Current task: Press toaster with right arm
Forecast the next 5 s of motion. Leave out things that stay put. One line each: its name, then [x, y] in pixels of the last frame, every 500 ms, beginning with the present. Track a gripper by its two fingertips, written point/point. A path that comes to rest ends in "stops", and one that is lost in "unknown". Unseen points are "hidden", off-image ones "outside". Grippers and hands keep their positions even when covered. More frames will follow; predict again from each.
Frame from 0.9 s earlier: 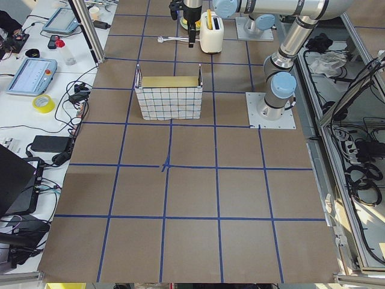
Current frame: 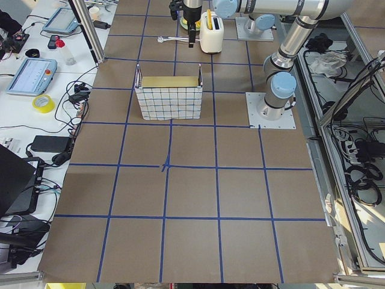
right gripper: outside outside outside outside outside outside outside outside [206, 1]/[207, 1] [207, 6]/[208, 6] [208, 11]/[209, 11]

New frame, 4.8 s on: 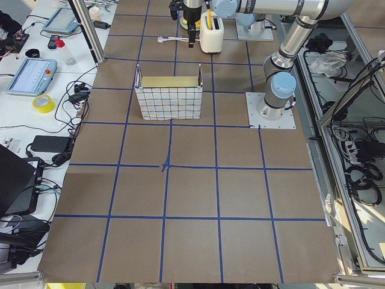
right gripper: [208, 9]/[209, 9] [208, 12]/[209, 12] [208, 16]/[209, 16] [208, 19]/[209, 19] [208, 21]/[209, 21] [208, 18]/[209, 18] [208, 17]/[209, 17] outside outside outside outside

